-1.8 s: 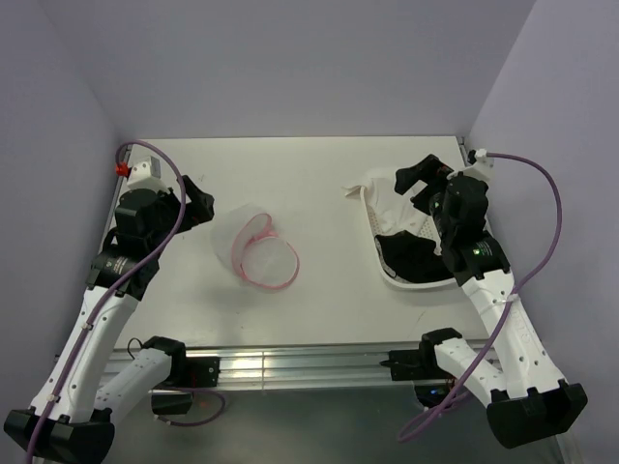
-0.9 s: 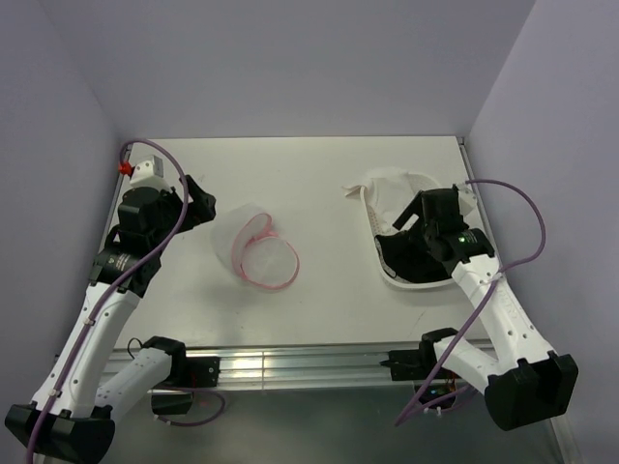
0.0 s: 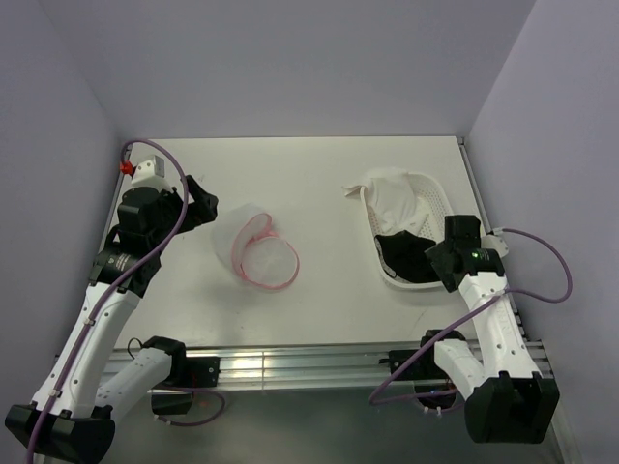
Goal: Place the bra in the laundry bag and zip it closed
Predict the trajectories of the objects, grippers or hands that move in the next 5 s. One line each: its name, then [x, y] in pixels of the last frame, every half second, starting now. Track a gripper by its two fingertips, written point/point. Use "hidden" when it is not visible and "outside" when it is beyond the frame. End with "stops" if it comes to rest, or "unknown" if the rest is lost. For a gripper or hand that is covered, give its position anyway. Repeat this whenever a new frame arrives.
black bra: [414, 257] [414, 257] [414, 257] [433, 220] [393, 160] [319, 190] [317, 235] stops
white mesh laundry bag with pink trim: [254, 247] [254, 247] [254, 247] [254, 247] [254, 247] [254, 247] [254, 247] [254, 249] [225, 251] [208, 250] [206, 249]
robot's left gripper: [183, 208]/[215, 197] [183, 207]/[215, 197] [183, 207]/[215, 197] [183, 208]/[215, 197] [183, 208]/[215, 197] [195, 212]/[226, 201] [213, 234]/[246, 228] [223, 240]/[228, 240] [193, 233]/[193, 233] [170, 215]/[202, 204] [242, 212]/[272, 206]
robot's right gripper: [433, 260]/[446, 280] [435, 261]/[442, 274] [440, 263]/[440, 263] [470, 181]/[470, 181] [402, 101]/[402, 101] [329, 139]/[329, 139] [334, 219]/[334, 219] [332, 212]/[332, 212] [331, 212]/[341, 219] [338, 230]/[356, 240] [345, 244]/[364, 254]

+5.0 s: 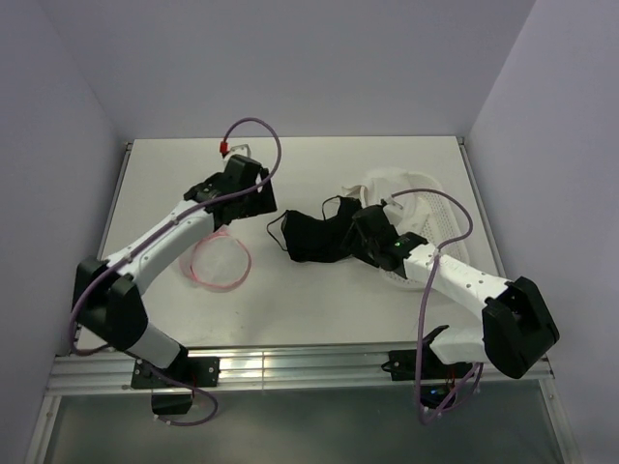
black bra: [319, 235] [326, 235] [328, 235] [319, 235] [311, 236] [308, 235] [304, 234] [303, 233] [301, 234] [296, 242] [296, 244]
white perforated basket: [418, 231] [426, 226] stops
robot's left gripper: [239, 210]/[270, 204] [268, 222]/[295, 216] [277, 229]/[299, 225] [281, 230]/[281, 230] [268, 223]/[268, 223] [268, 224]/[268, 224] [261, 219]/[261, 219] stops
robot's right gripper: [344, 243]/[363, 253] [362, 243]/[380, 254] [358, 235]/[376, 245] [353, 230]/[371, 240] [336, 224]/[355, 231] [330, 205]/[351, 209] [335, 197]/[355, 199] [321, 201]/[340, 202] [319, 209]/[333, 209] [325, 225]/[325, 225] [318, 222]/[328, 223]

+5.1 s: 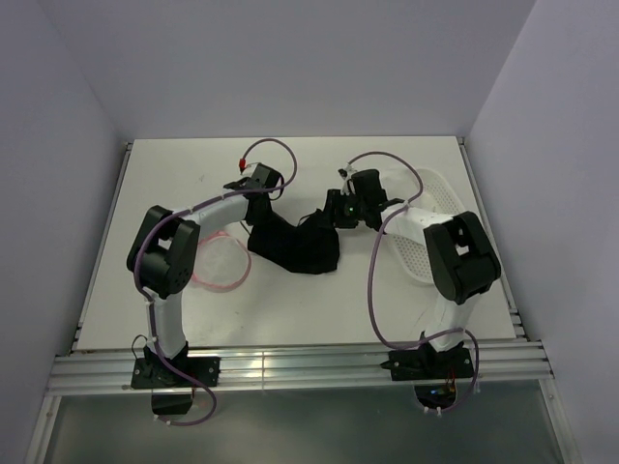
black bra: [296, 244] [303, 233] [309, 221] [310, 226] [311, 245] [321, 238] [333, 197] [328, 190] [311, 199] [303, 227] [308, 248]
robot's left gripper: [262, 220]/[262, 220] [262, 220]/[262, 220] [263, 208]/[263, 208] [262, 213]/[262, 213] [261, 240]/[262, 240] [270, 242]/[289, 237] [279, 258]/[294, 251] [302, 262]/[307, 248] [279, 211]/[284, 200] [243, 207]/[255, 194] [253, 228]/[267, 216]
robot's right gripper: [317, 224]/[328, 224] [331, 227]/[331, 227] [348, 204]/[348, 204] [349, 209]/[349, 209] [343, 220]/[343, 220] [353, 227]/[353, 227] [352, 173]/[352, 173] [346, 171]/[346, 171] [337, 178]/[337, 178] [313, 203]/[313, 203] [344, 243]/[344, 243]

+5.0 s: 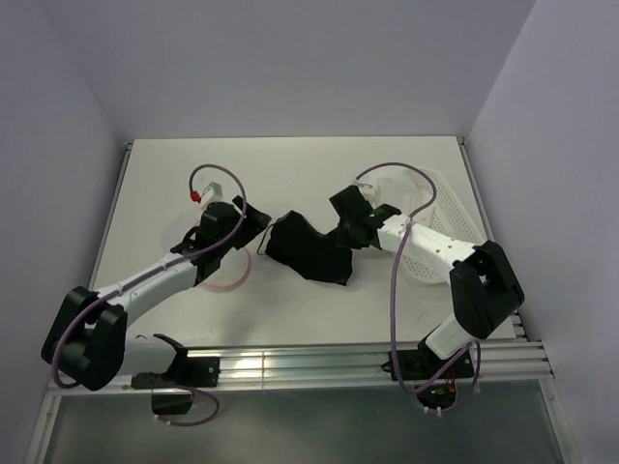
black bra: [309, 249] [309, 252] [311, 253] [312, 253] [314, 255] [315, 255] [313, 256] [316, 256] [314, 261] [312, 266] [311, 266]
robot's left gripper: [253, 229]/[268, 217] [256, 234]/[273, 223] [260, 232]/[277, 224] [271, 228]/[278, 225] [276, 232]/[277, 231] [277, 232]/[277, 232] [280, 232]/[281, 232] [289, 238]/[289, 238] [297, 244]/[297, 244] [291, 250]/[297, 248] [280, 249]/[296, 245]
robot's right gripper: [345, 243]/[346, 243] [335, 245]/[352, 247] [337, 241]/[354, 244] [342, 241]/[360, 245] [347, 245]/[370, 251] [342, 259]/[364, 269] [342, 253]/[354, 260] [343, 239]/[346, 241] [315, 241]/[318, 242] [296, 245]/[309, 249] [307, 233]/[319, 238]

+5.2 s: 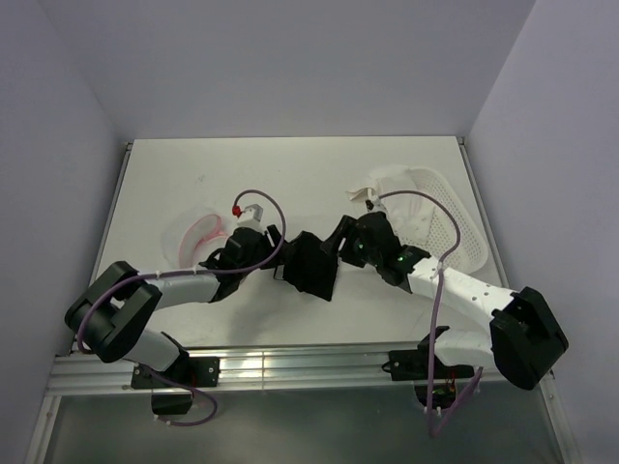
black bra: [311, 266] [311, 266] [311, 266] [312, 264] [315, 260] [318, 257] [315, 253] [314, 249] [313, 247] [313, 246] [300, 247]
white mesh laundry bag with pink trim: [206, 249] [206, 249] [206, 249] [206, 249] [206, 249] [206, 249] [206, 249] [206, 249] [206, 249] [208, 251] [232, 245]
robot's left gripper: [279, 251]/[295, 248] [287, 255]/[299, 255] [290, 259]/[298, 259] [292, 259]/[299, 258] [288, 251]/[299, 250] [220, 217]/[237, 210] [174, 236]/[195, 229] [169, 235]/[188, 232] [177, 237]/[194, 235] [186, 238]/[188, 238] [222, 217]/[222, 217]
robot's right gripper: [321, 245]/[338, 252] [320, 258]/[342, 266] [316, 262]/[336, 270] [313, 259]/[328, 266] [326, 258]/[327, 259] [329, 258]/[330, 259] [321, 249]/[322, 249] [319, 246]/[320, 246] [319, 244]/[320, 245] [319, 244]/[320, 245] [308, 243]/[309, 244]

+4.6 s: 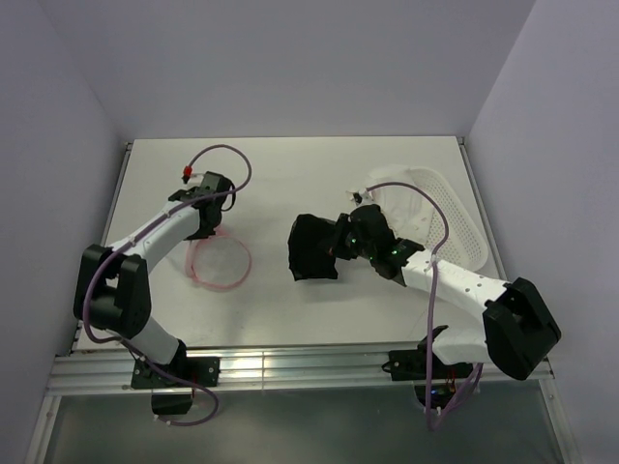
black bra: [313, 246] [296, 248] [282, 257] [277, 261] [280, 253] [300, 234] [314, 219] [321, 213] [318, 230] [311, 249] [309, 257]
white mesh laundry bag with pink trim: [209, 251] [240, 243] [266, 240] [271, 247] [279, 246] [304, 232] [318, 224] [325, 223] [328, 245] [324, 260] [314, 259]
robot's left gripper: [189, 236]/[189, 236] [230, 218]/[230, 218] [259, 221]/[259, 221] [276, 237]/[276, 237] [271, 249]/[271, 249] [295, 255]/[295, 255] [311, 255]/[311, 255] [328, 251]/[328, 251] [302, 246]/[302, 246] [292, 259]/[292, 259] [283, 258]/[283, 258]
robot's right gripper: [319, 244]/[320, 245] [304, 243]/[305, 243] [288, 251]/[288, 251] [277, 255]/[278, 255] [279, 238]/[280, 238] [292, 215]/[293, 216] [312, 204]/[313, 204] [332, 208]/[332, 209] [335, 232]/[336, 232] [335, 250]/[336, 250] [317, 253]/[333, 253]

